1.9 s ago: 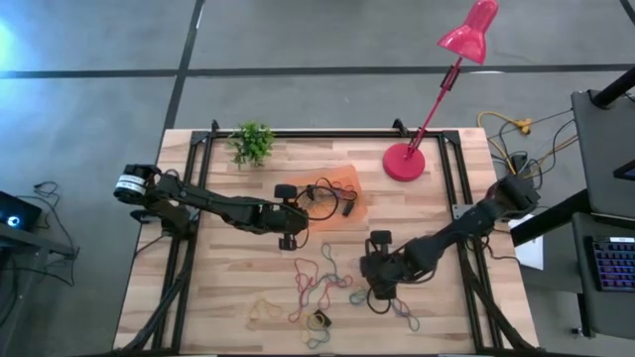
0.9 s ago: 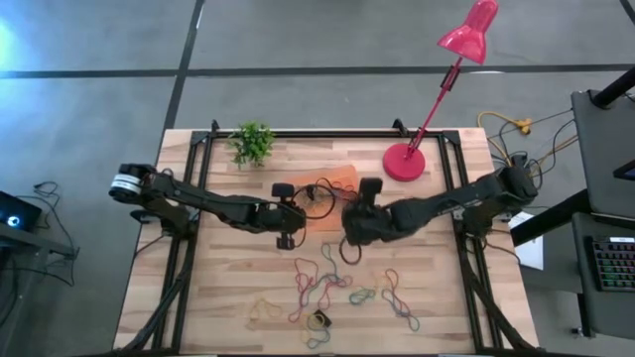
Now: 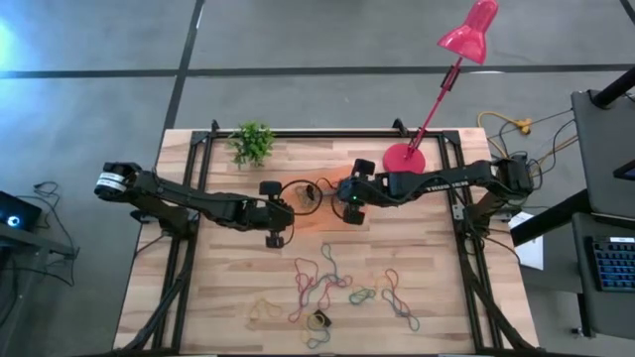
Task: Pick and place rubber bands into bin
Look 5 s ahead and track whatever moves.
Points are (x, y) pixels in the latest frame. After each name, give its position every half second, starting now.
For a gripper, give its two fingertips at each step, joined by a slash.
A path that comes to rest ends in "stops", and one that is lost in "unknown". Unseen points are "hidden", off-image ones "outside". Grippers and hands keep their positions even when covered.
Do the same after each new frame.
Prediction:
red rubber band: (307, 272) (307, 272) (307, 272) (307, 272) (307, 272) (307, 272) (307, 272) (307, 272) (307, 272) (307, 267) (307, 241)
robot's left gripper: (291, 209)/(292, 214) (292, 236)/(291, 242) (295, 277)/(292, 282) (300, 278)/(296, 283) (307, 277)/(304, 282) (308, 277)/(306, 279) (303, 277)/(301, 280) (304, 280)/(301, 282) (308, 280)/(306, 283) (310, 282)/(309, 283) (313, 261)/(313, 261)
robot's right gripper: (345, 191)/(345, 189) (343, 204)/(344, 195) (345, 219)/(345, 210) (347, 228)/(347, 221) (349, 228)/(349, 221) (351, 228)/(351, 223) (352, 231)/(352, 227) stops

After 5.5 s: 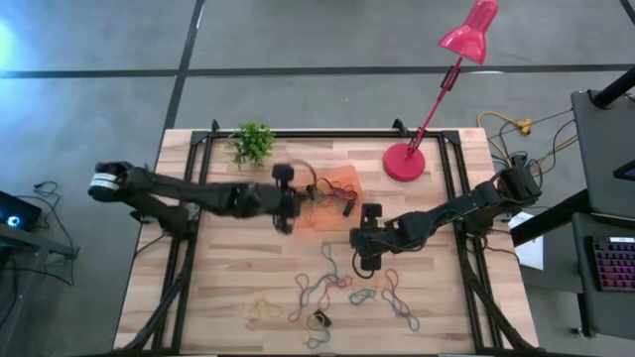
red rubber band: (307, 215) (308, 207) (309, 199) stops
robot's left gripper: (310, 195)/(310, 195) (310, 178)/(310, 178) (312, 185)/(312, 187) (292, 203)/(290, 211) (273, 257)/(271, 266) (260, 283)/(259, 291) (262, 293)/(262, 301) (263, 296)/(262, 304) (262, 301)/(262, 309) (259, 299)/(259, 300) (270, 278)/(270, 278)

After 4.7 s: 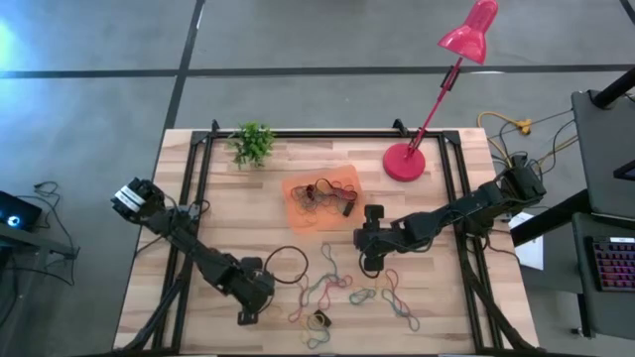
yellow rubber band: (263, 311) (266, 297) (281, 263) hidden hidden hidden (312, 209) stops
robot's left gripper: (261, 297)/(261, 297) (274, 266)/(274, 266) (289, 238)/(289, 238) (304, 202)/(304, 203) (310, 189)/(310, 189) (309, 188)/(310, 195) (303, 192)/(304, 200) (292, 212)/(293, 220) (284, 209)/(285, 217) stops
robot's right gripper: (356, 237)/(356, 234) (356, 237)/(356, 234) (357, 237)/(357, 234) (357, 237)/(357, 234) (357, 237)/(357, 234) (367, 236)/(367, 233) (371, 255)/(371, 252) (371, 286)/(371, 282) (366, 297)/(366, 294) stops

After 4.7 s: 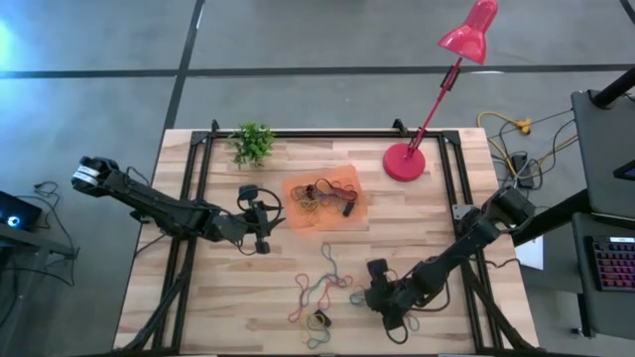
teal rubber band: (362, 296) (362, 296) (362, 296) (362, 296) (362, 296) (362, 296) (362, 296) (362, 296) (364, 294) (363, 278) (354, 244)
robot's right gripper: (367, 298)/(366, 295) (368, 300)/(366, 293) (365, 301)/(363, 295) (365, 296)/(365, 295) (364, 297)/(364, 295) (366, 301)/(364, 294) (365, 300)/(364, 295) (364, 301)/(363, 297) (364, 298)/(364, 298) (366, 286)/(366, 286) (351, 230)/(351, 230)

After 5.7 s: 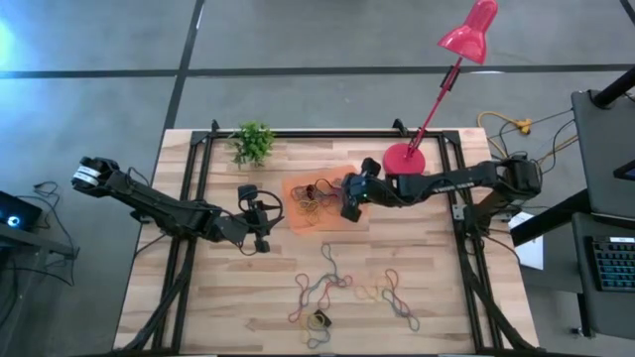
red rubber band: (334, 290) (334, 290) (334, 290) (334, 290) (334, 290) (334, 290) (332, 278) (330, 263) (327, 248) (330, 230) (334, 211)
robot's right gripper: (344, 187)/(344, 187) (341, 198)/(344, 191) (353, 241)/(352, 234) (346, 273)/(344, 267) (346, 280)/(344, 275) (344, 280)/(344, 277) (344, 279)/(344, 279) (338, 271)/(338, 271) (327, 243)/(327, 243) (328, 194)/(328, 194) (339, 177)/(339, 177)

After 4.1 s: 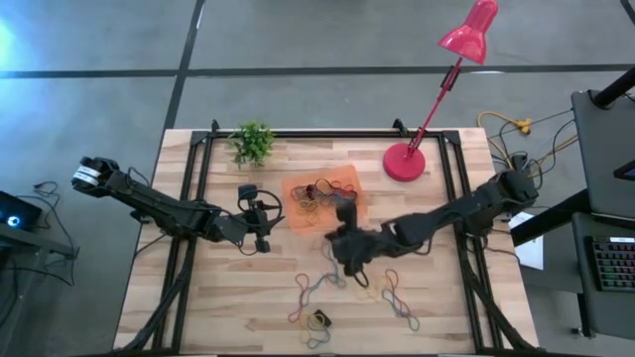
red rubber band: (326, 245) (331, 226) (335, 207) (338, 192) stops
robot's left gripper: (282, 207)/(284, 215) (282, 207)/(284, 215) (282, 207)/(284, 215) (282, 207)/(284, 215) (286, 238)/(285, 246) (293, 271)/(289, 278) (302, 284)/(297, 290) stops
robot's right gripper: (325, 234)/(325, 234) (331, 187)/(331, 187) (341, 177)/(341, 177) (344, 189)/(345, 186) (340, 220)/(339, 211) (346, 264)/(345, 256) (350, 277)/(349, 271) (353, 290)/(352, 286) (357, 294)/(356, 289) stops

